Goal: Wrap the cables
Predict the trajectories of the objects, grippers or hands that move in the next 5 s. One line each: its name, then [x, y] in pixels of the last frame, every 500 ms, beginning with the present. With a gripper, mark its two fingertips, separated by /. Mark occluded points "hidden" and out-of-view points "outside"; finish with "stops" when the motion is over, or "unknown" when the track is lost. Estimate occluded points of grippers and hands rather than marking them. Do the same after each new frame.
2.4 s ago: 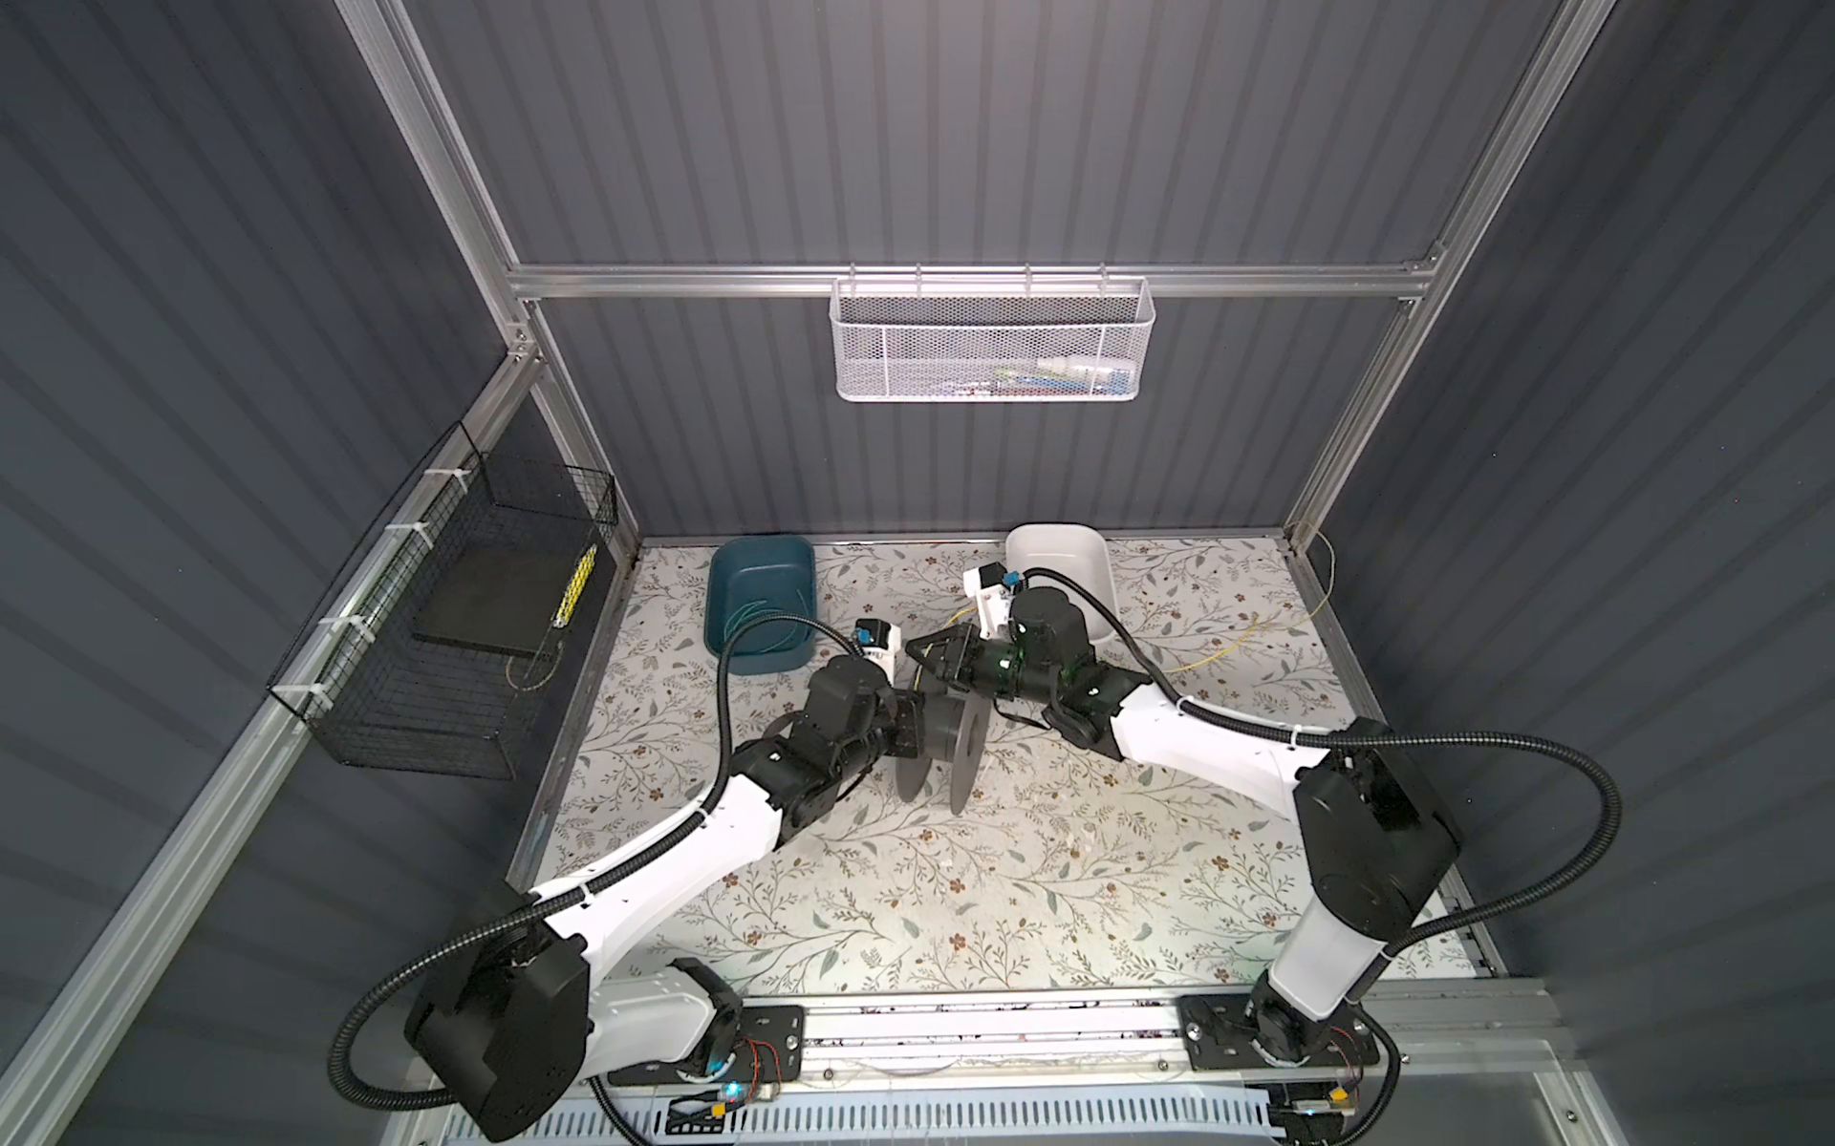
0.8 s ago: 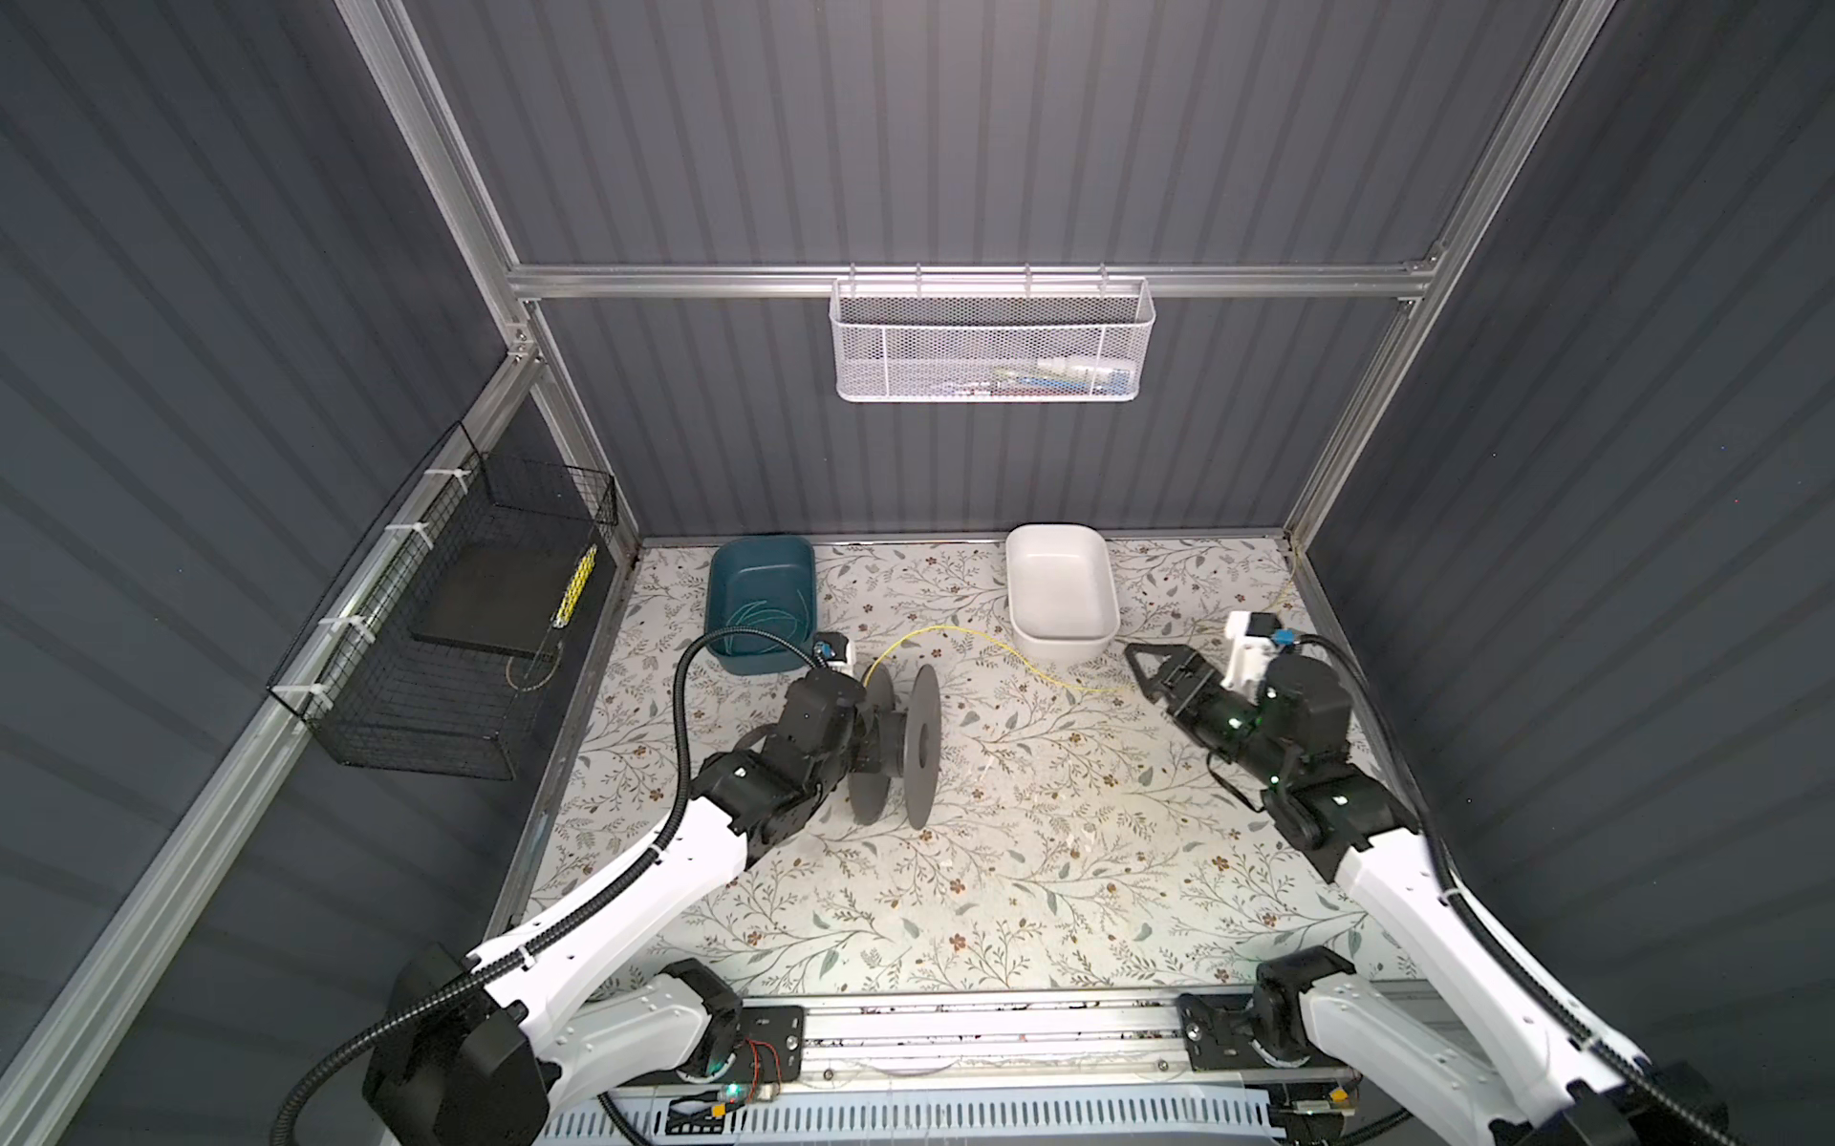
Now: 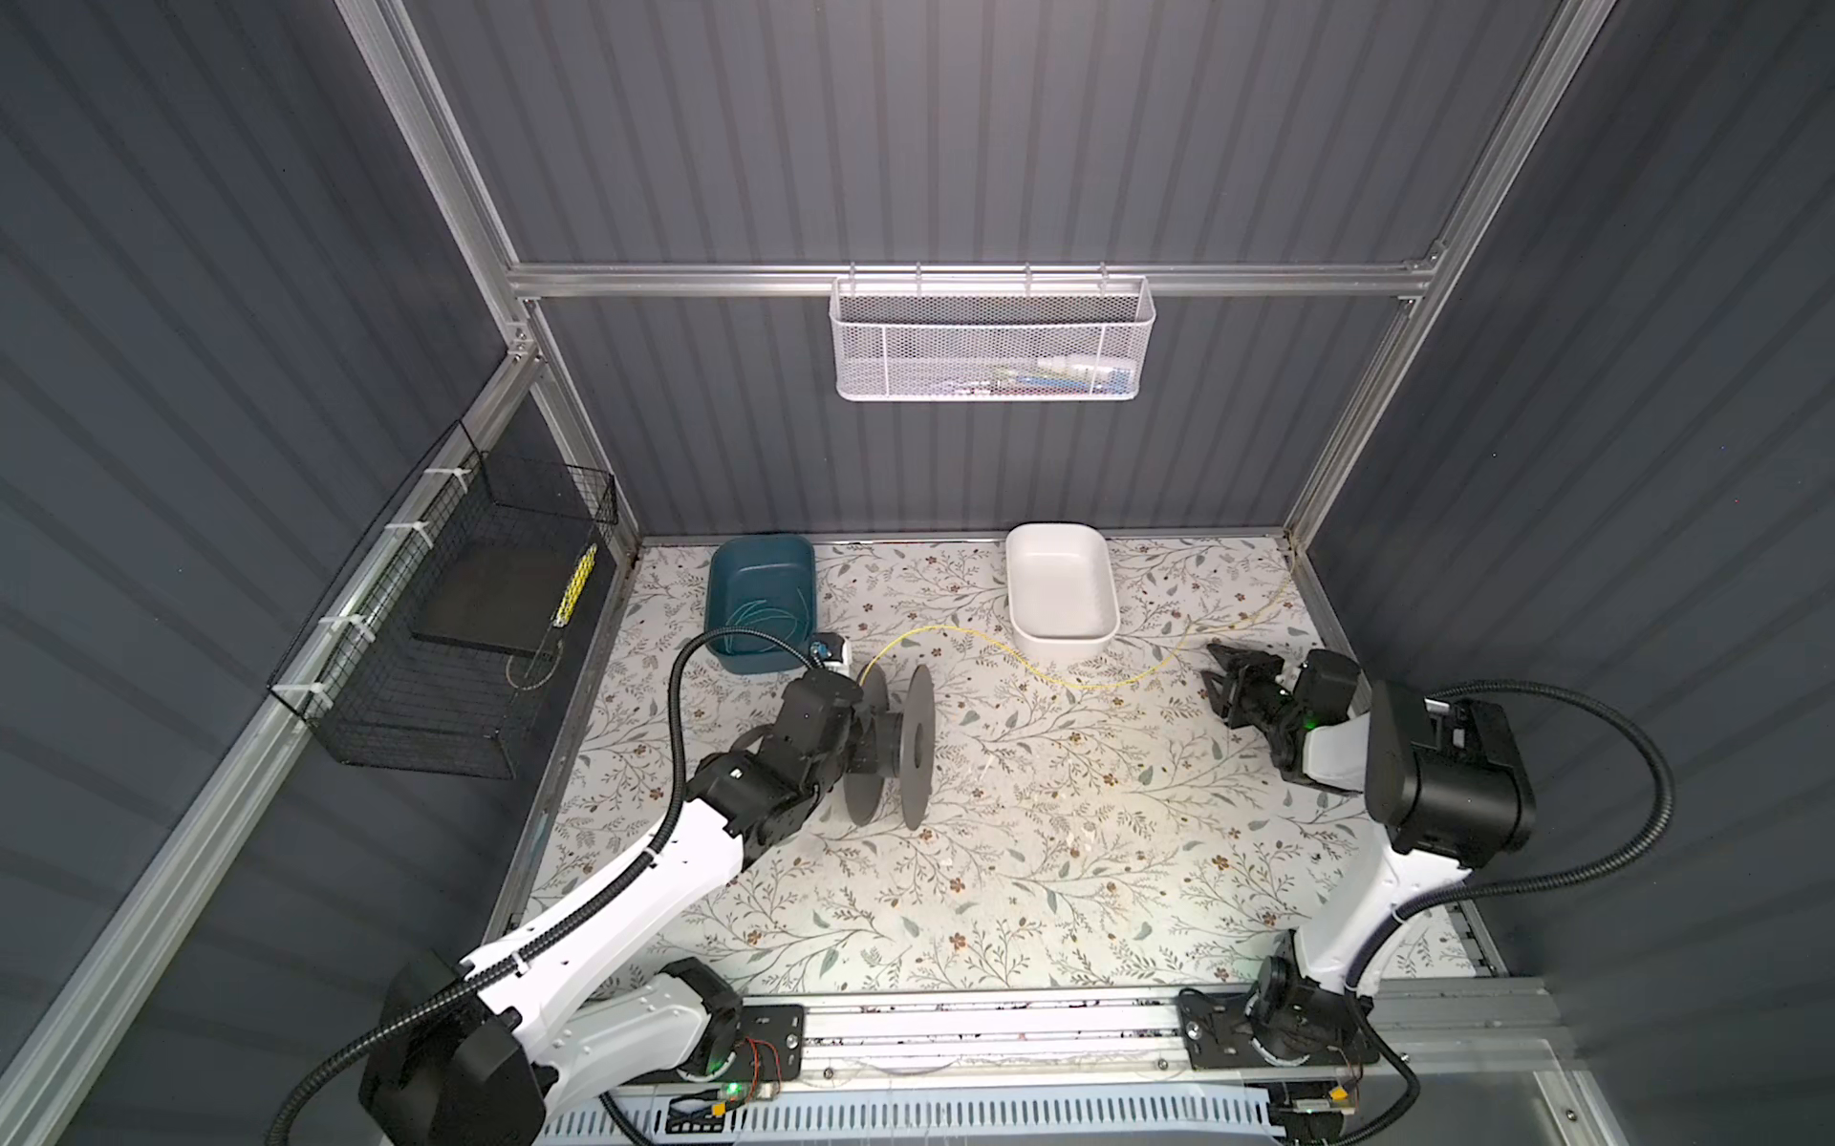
gray cable spool: [892, 745] [889, 746] [889, 748] [880, 742] [871, 723] [878, 728] [905, 629] [918, 518] [892, 490] [891, 583] [925, 684]
thin yellow cable: [1067, 673] [1054, 676] [1052, 676] [1047, 665] [1039, 641] [1006, 618] [996, 577] [988, 552] [981, 595] [1144, 612] [1264, 347]
robot's left gripper: [855, 711]/[860, 711] [854, 711]/[860, 712] [854, 711]/[859, 712] [847, 712]/[852, 712] [834, 669]/[840, 670] [837, 688]/[843, 691] [839, 569]/[845, 570] [862, 485]/[868, 485] [841, 446]/[848, 445] [856, 548]/[861, 548] [908, 644]/[914, 645]
robot's right gripper: [1214, 641]/[1209, 664] [1214, 596]/[1206, 621] [1200, 597]/[1195, 619] [1190, 598]/[1190, 599] [1229, 554]/[1229, 554] [1250, 544]/[1250, 545] [1192, 614]/[1192, 614] [1202, 624]/[1203, 624] [1116, 659]/[1117, 659] [1158, 601]/[1158, 601] [1135, 507]/[1135, 507]

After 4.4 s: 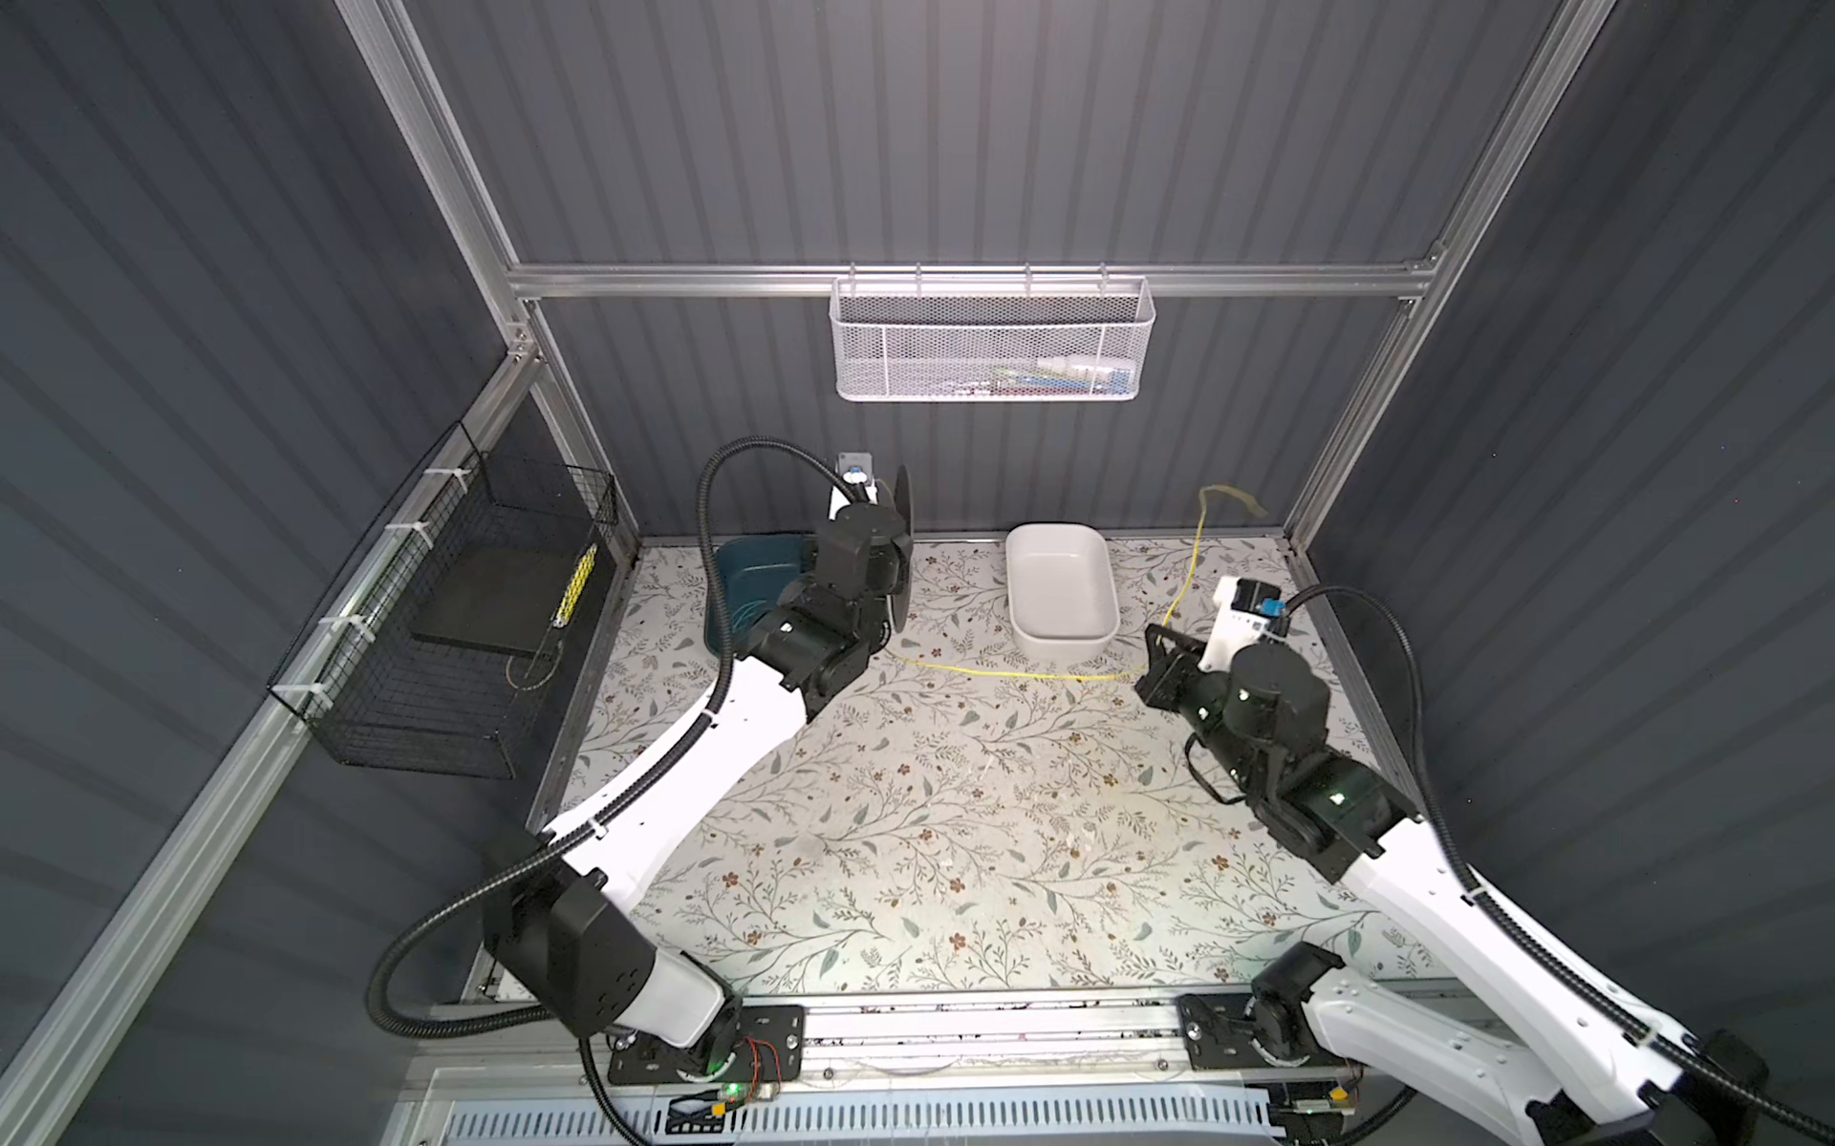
gray cable spool: [883, 559] [923, 682] [939, 704] [960, 733] [973, 748] [992, 766] [997, 780] [978, 775] [968, 729] [973, 606] [962, 604]
thin yellow cable: [1112, 673] [1270, 364] [1224, 320] [1181, 372] [1174, 460] [1165, 499] [1194, 487] [1205, 494] [1190, 559] [1140, 612] [1096, 562]
robot's left gripper: [849, 518]/[855, 518] [899, 641]/[904, 642] [922, 655]/[927, 656] [967, 709]/[972, 712] [947, 730]/[952, 733] [962, 756]/[967, 759] [959, 782]/[964, 785] [933, 776]/[938, 779] [913, 741]/[918, 745] [901, 581]/[907, 581] [937, 574]/[943, 574]
robot's right gripper: [1147, 627]/[1147, 627] [1141, 519]/[1141, 519] [1129, 462]/[1130, 462] [1130, 407]/[1131, 407] [1174, 431]/[1174, 431] [1157, 430]/[1158, 432] [1202, 403]/[1203, 406] [1224, 421]/[1224, 421] [1206, 521]/[1206, 521] [1124, 609]/[1124, 609] [1057, 627]/[1057, 627]

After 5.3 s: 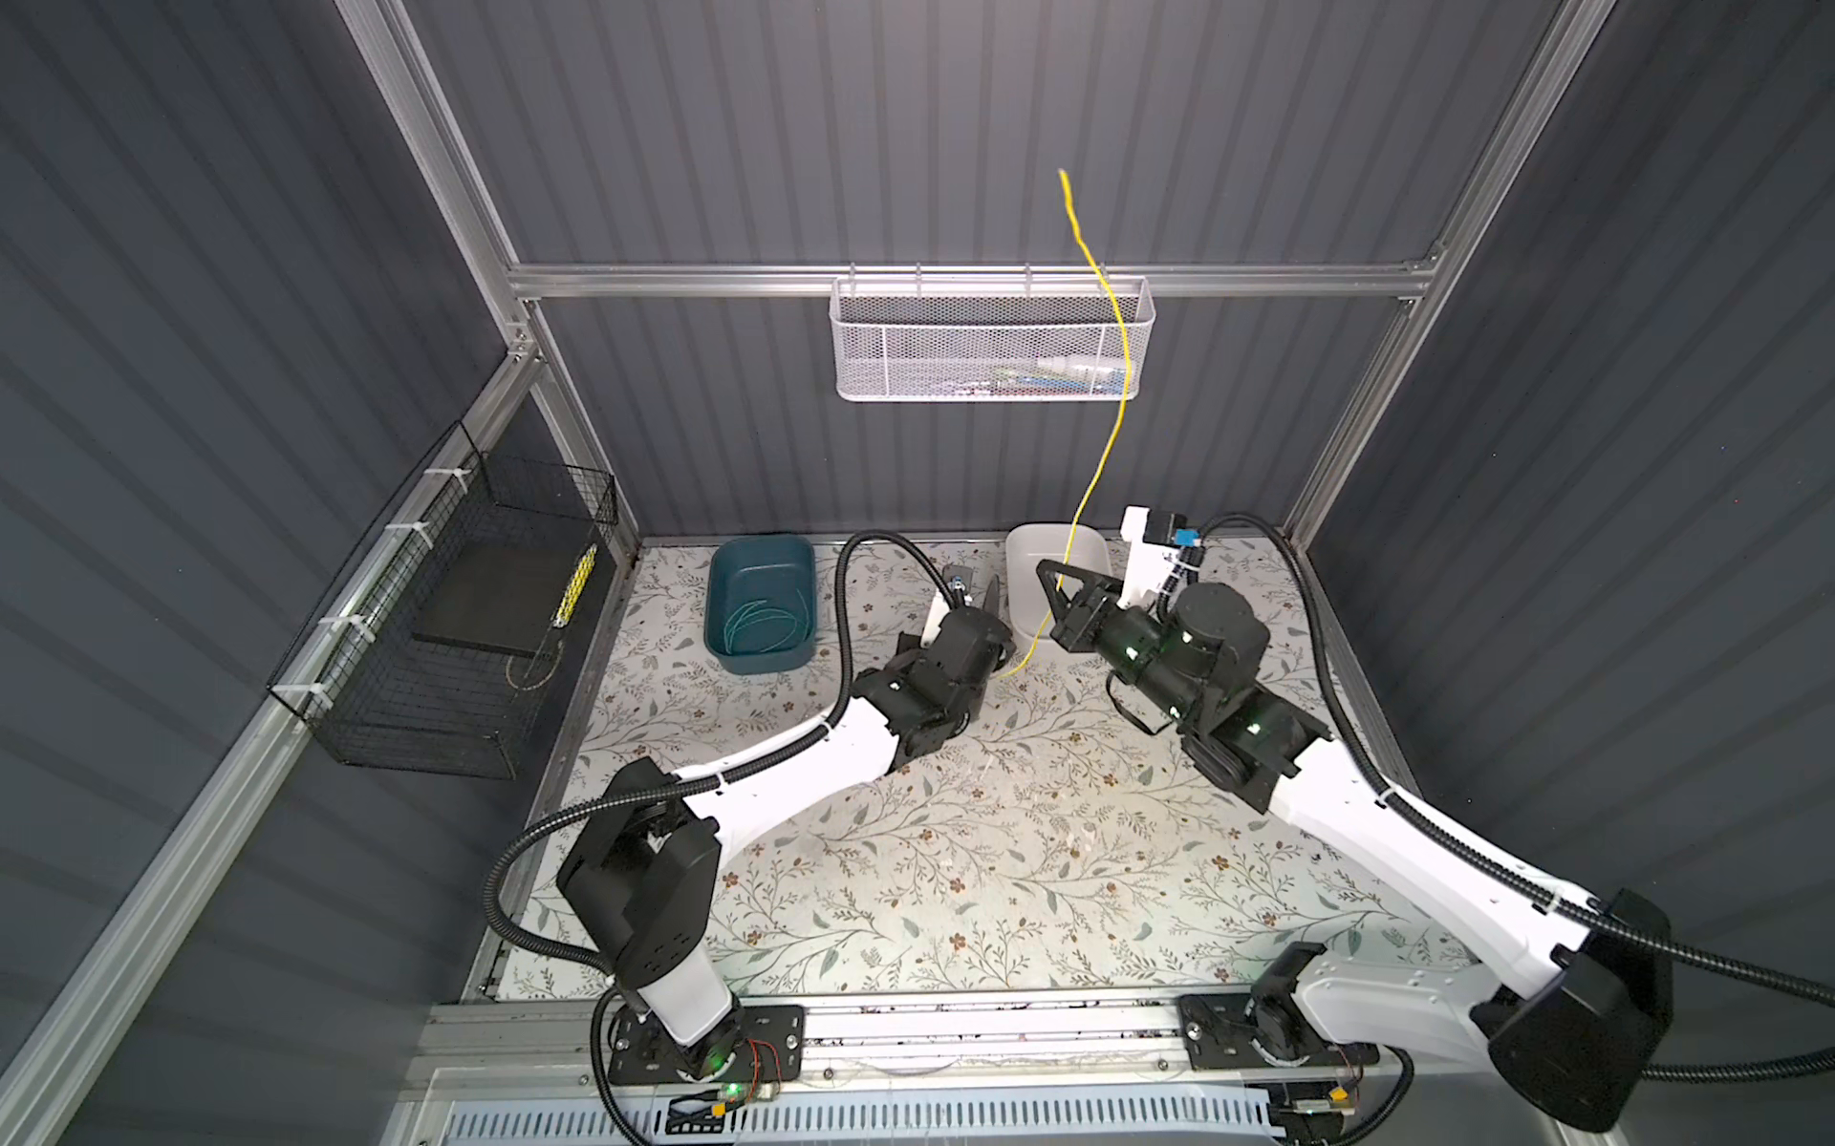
gray cable spool: [952, 659] [976, 714] [1000, 734] [1020, 744] [1028, 749] [1029, 751] [1021, 754] [993, 732] [1008, 682] [998, 593] [982, 593]
thin yellow cable: [1101, 467] [1082, 450] [1090, 497] [1123, 539] [1151, 571] [1158, 584] [1139, 621] [1110, 640] [1067, 642] [1050, 612] [1041, 660]
robot's left gripper: [940, 633]/[945, 633] [964, 696]/[969, 698] [982, 710]/[987, 712] [995, 748]/[1000, 751] [999, 762]/[1003, 765] [999, 766]/[1003, 770] [990, 774]/[994, 778] [944, 737]/[949, 740] [956, 649]/[961, 652] [940, 552]/[944, 552] [925, 554]/[929, 553]
robot's right gripper: [1042, 567]/[1042, 567] [1048, 516]/[1048, 516] [1055, 511]/[1056, 511] [1120, 497]/[1121, 499] [1180, 472]/[1181, 474] [1204, 451]/[1204, 451] [1203, 467]/[1203, 467] [1208, 540]/[1208, 540] [1201, 608]/[1201, 608] [1151, 646]/[1152, 646] [1124, 671]/[1124, 671]

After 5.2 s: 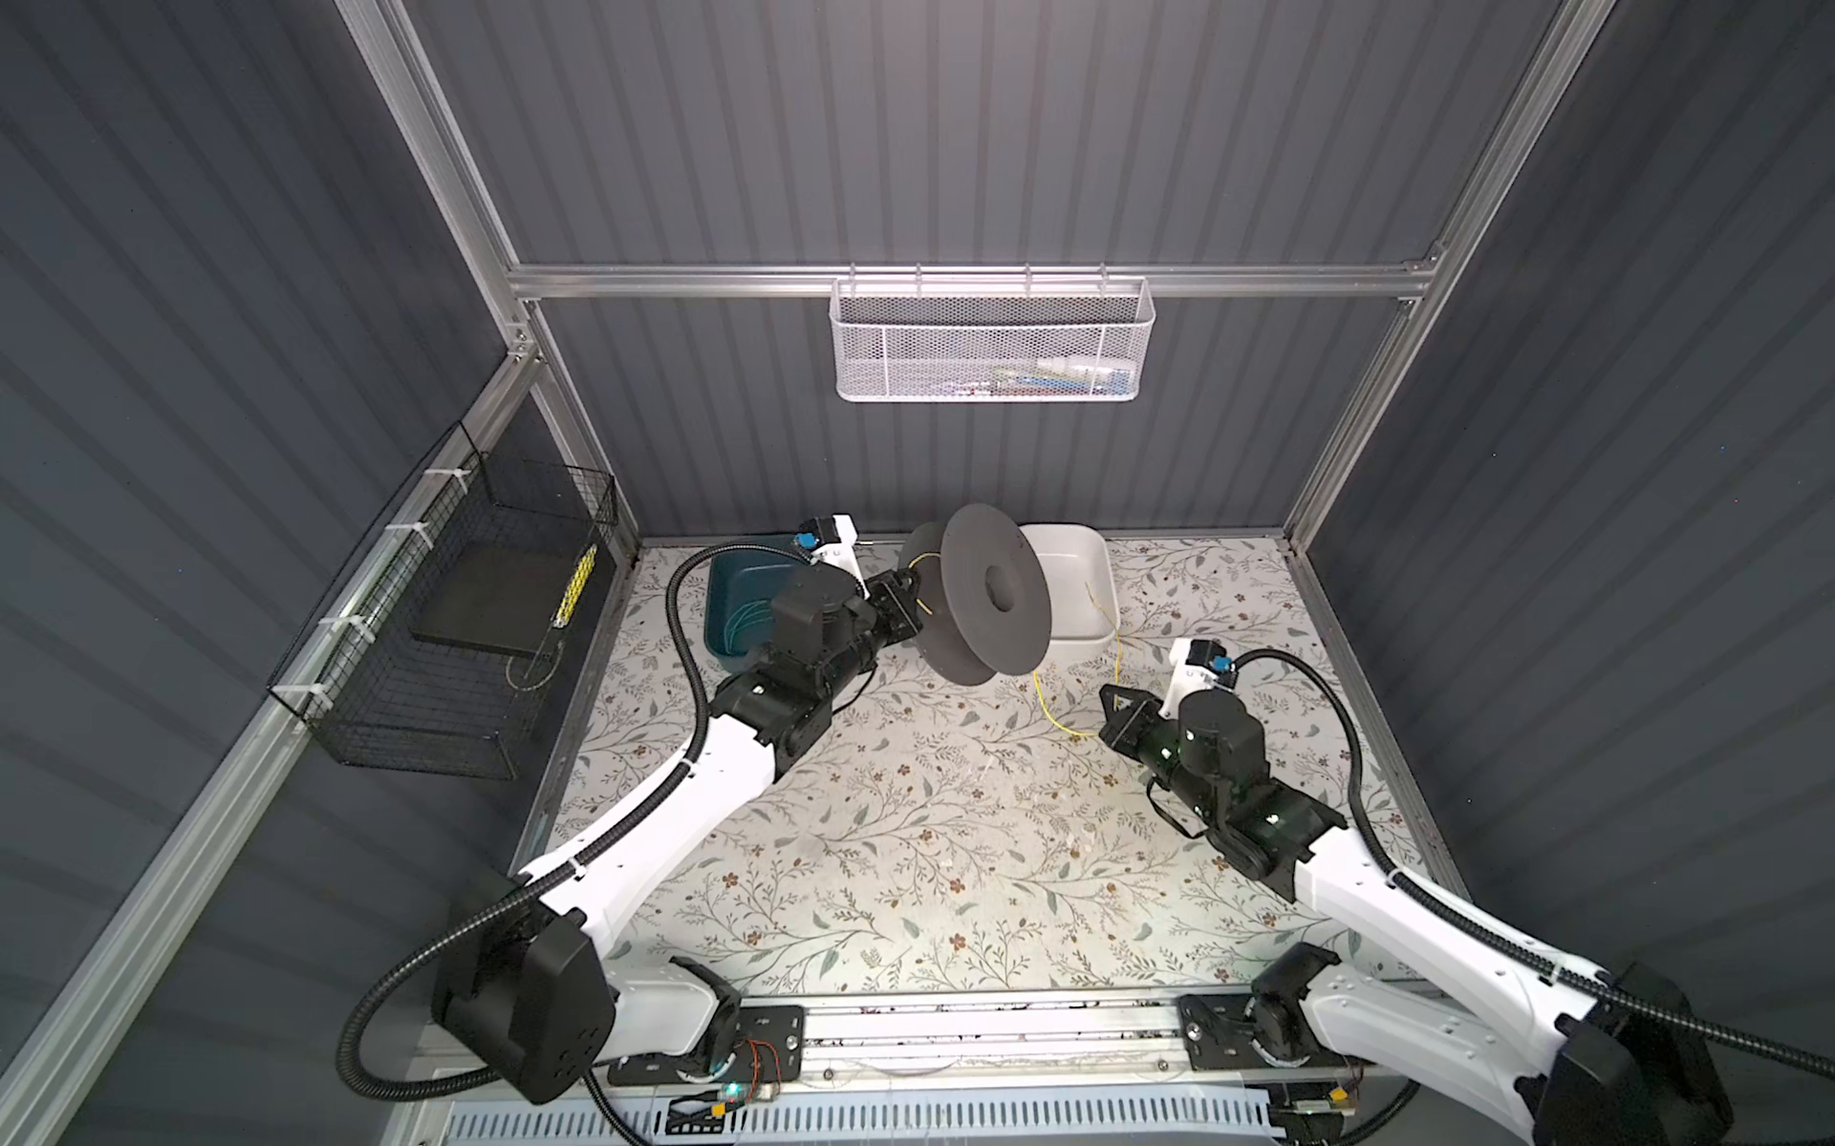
gray cable spool: [975, 596] [982, 625] [980, 697] [966, 731] [947, 734] [953, 740] [959, 744] [960, 745] [960, 740] [960, 726] [980, 718]
thin yellow cable: [1038, 682] [1016, 641] [1012, 666] [1002, 681] [992, 673] [1007, 672] [1013, 667] [1015, 665] [1013, 667] [1008, 674] [1008, 689]
robot's left gripper: [914, 574]/[918, 572] [930, 595]/[935, 593] [957, 683]/[962, 684] [945, 694]/[950, 696] [934, 702]/[939, 705] [940, 700]/[945, 702] [947, 702]/[951, 705] [949, 704]/[953, 707] [955, 707]/[959, 710] [944, 694]/[949, 697] [952, 709]/[957, 712]
robot's right gripper: [1102, 685]/[1102, 685] [1048, 641]/[1049, 641] [1000, 598]/[1001, 598] [1003, 590]/[1003, 590] [1015, 571]/[1017, 572] [1060, 549]/[1062, 551] [1078, 529]/[1080, 531] [1087, 511]/[1088, 512] [1085, 509]/[1085, 509] [1100, 506]/[1100, 506] [1102, 528]/[1102, 528]

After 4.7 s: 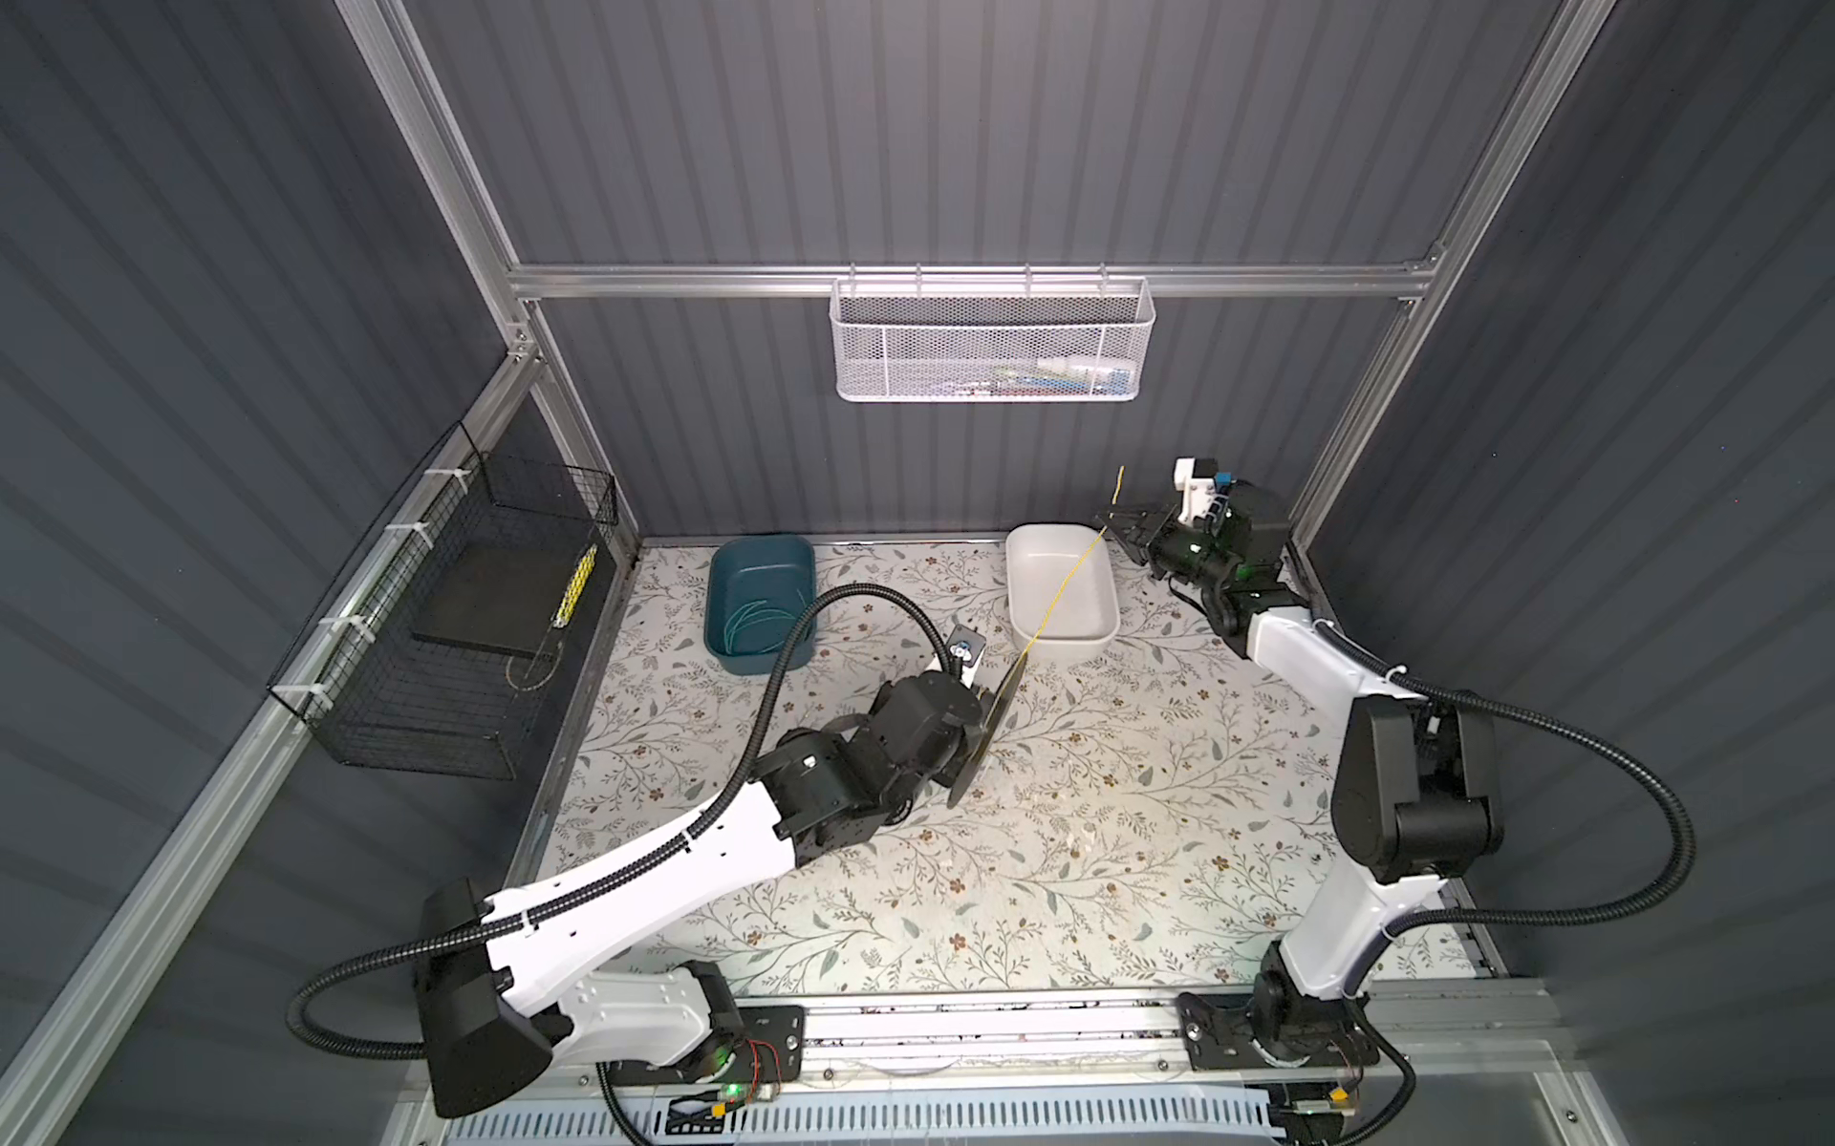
gray cable spool: [960, 722] [989, 716] [992, 665] [983, 645] [974, 623] [969, 647] [963, 675] [970, 694] [978, 705] [958, 696] [970, 692]
thin yellow cable: [1006, 676] [1009, 696] [992, 659] [986, 648] [979, 636] [971, 645] [962, 661] [972, 676] stops
robot's left gripper: [944, 698]/[949, 700] [950, 693]/[955, 695] [938, 622]/[943, 622] [915, 589]/[920, 587] [915, 579]/[919, 577] [937, 609]/[942, 608] [918, 626]/[923, 626] [940, 634]/[945, 635] [969, 646]/[974, 647] [958, 647]/[964, 649] [978, 664]/[982, 667]
robot's right gripper: [1103, 510]/[1103, 510] [1105, 553]/[1105, 553] [1085, 621]/[1085, 621] [1070, 659]/[1070, 659] [1018, 669]/[1018, 669] [963, 652]/[963, 652] [946, 663]/[946, 663] [959, 682]/[959, 682] [996, 650]/[996, 649] [983, 635]/[983, 635] [998, 648]/[998, 648]

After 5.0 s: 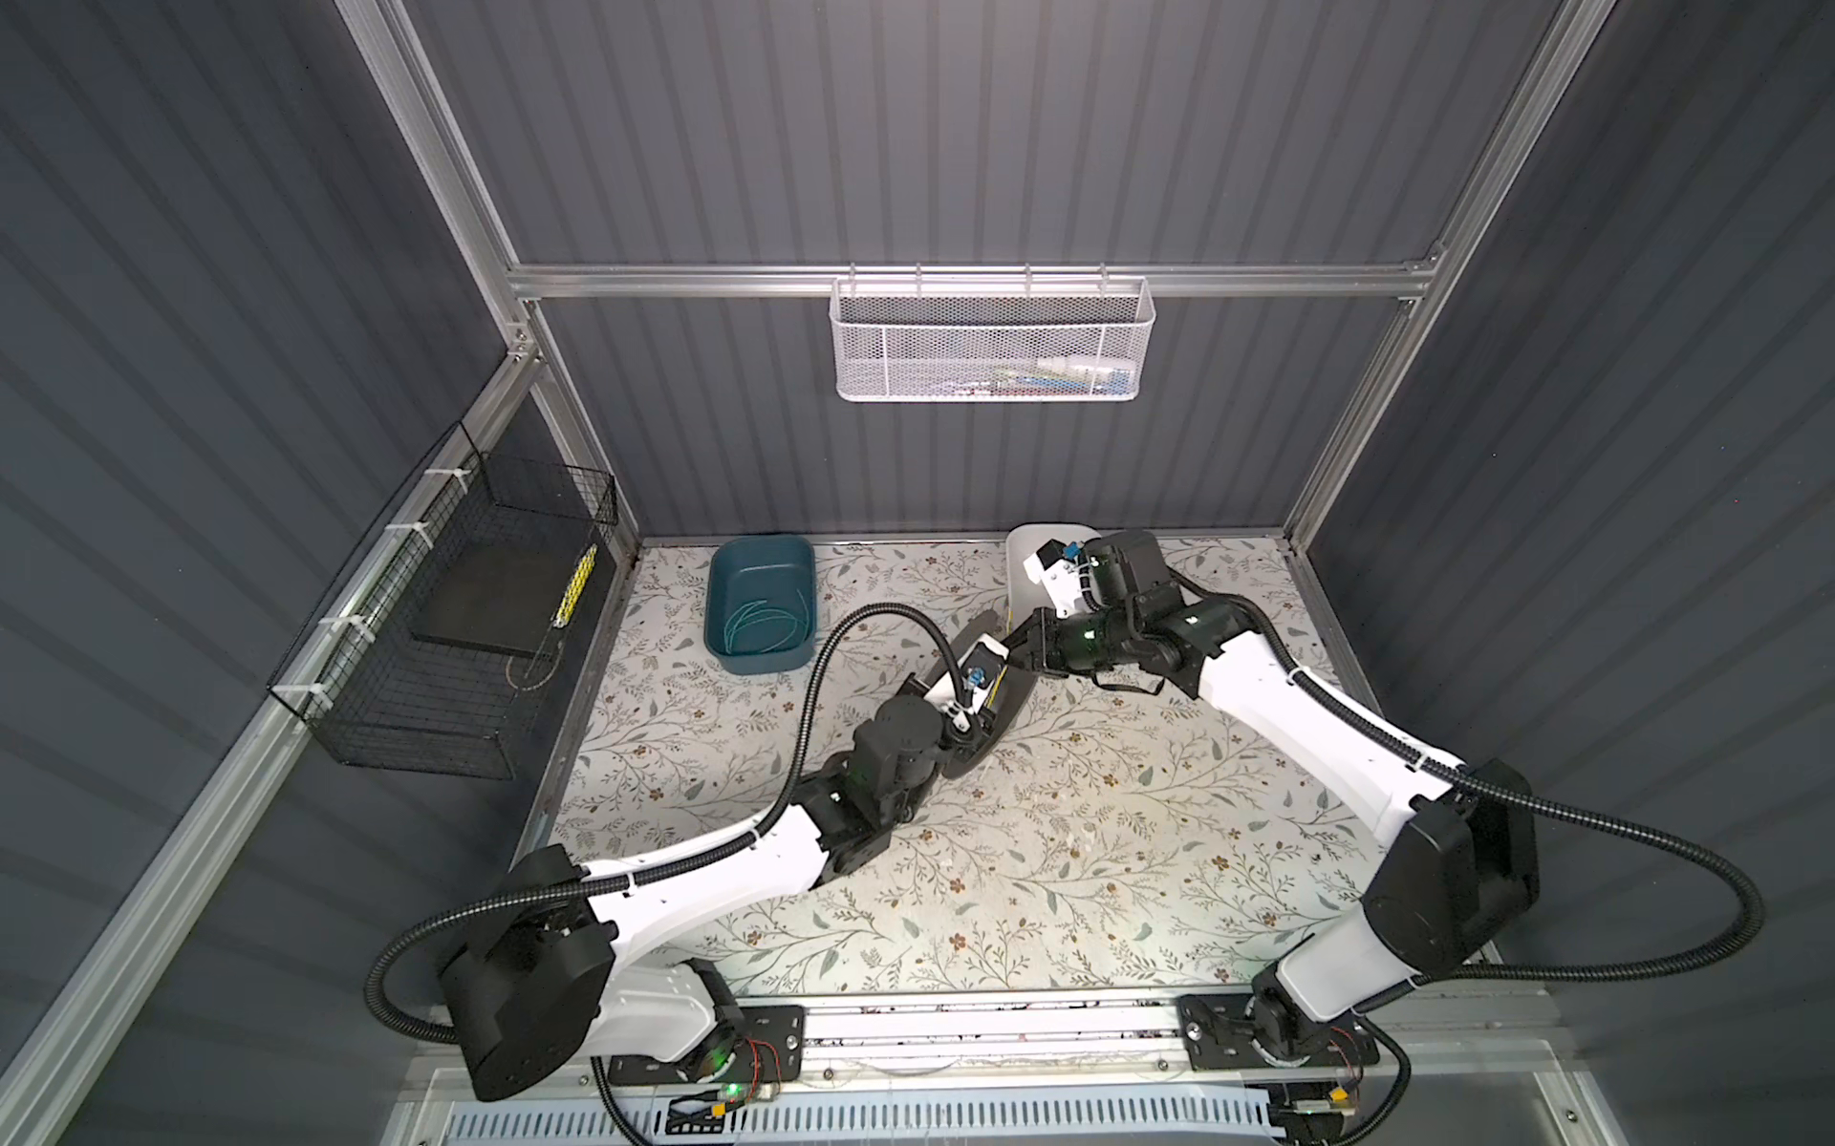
gray cable spool: [969, 693] [984, 678] [993, 706] [1005, 742] [980, 745] stops
thin yellow cable: [978, 682] [992, 681] [1001, 709] [1012, 745] hidden hidden hidden hidden hidden hidden hidden
robot's left gripper: [976, 661]/[981, 664] [998, 684]/[1001, 688] [1016, 721]/[1019, 725] [1026, 740]/[1029, 744] [1019, 756]/[1020, 760] [1013, 746]/[1024, 805] [1012, 753]/[1027, 832] [998, 719]/[1027, 805] [984, 684]/[1023, 770] [916, 681]/[963, 753] [771, 686]/[850, 715]
robot's right gripper: [998, 647]/[998, 647] [1016, 655]/[1016, 655] [1044, 634]/[1047, 637] [1067, 605]/[1070, 607] [1107, 615]/[1121, 625] [1129, 655]/[1149, 665] [1139, 667]/[1166, 678] [1145, 670]/[1179, 682] [1182, 633]/[1236, 646] stops

